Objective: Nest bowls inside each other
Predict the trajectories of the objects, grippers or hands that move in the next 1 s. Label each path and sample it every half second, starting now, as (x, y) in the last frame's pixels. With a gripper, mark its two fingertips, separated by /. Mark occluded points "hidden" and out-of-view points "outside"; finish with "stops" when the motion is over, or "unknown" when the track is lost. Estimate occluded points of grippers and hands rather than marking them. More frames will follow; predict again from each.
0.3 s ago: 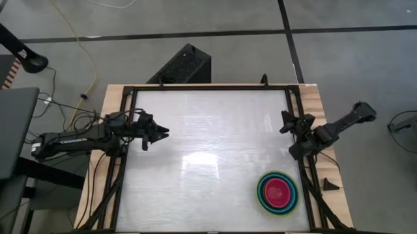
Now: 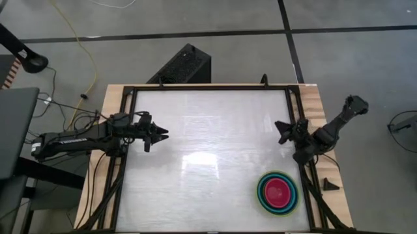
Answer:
robot's right gripper: (275, 122)/(277, 120) (271, 138)/(272, 135) (272, 147)/(273, 144)

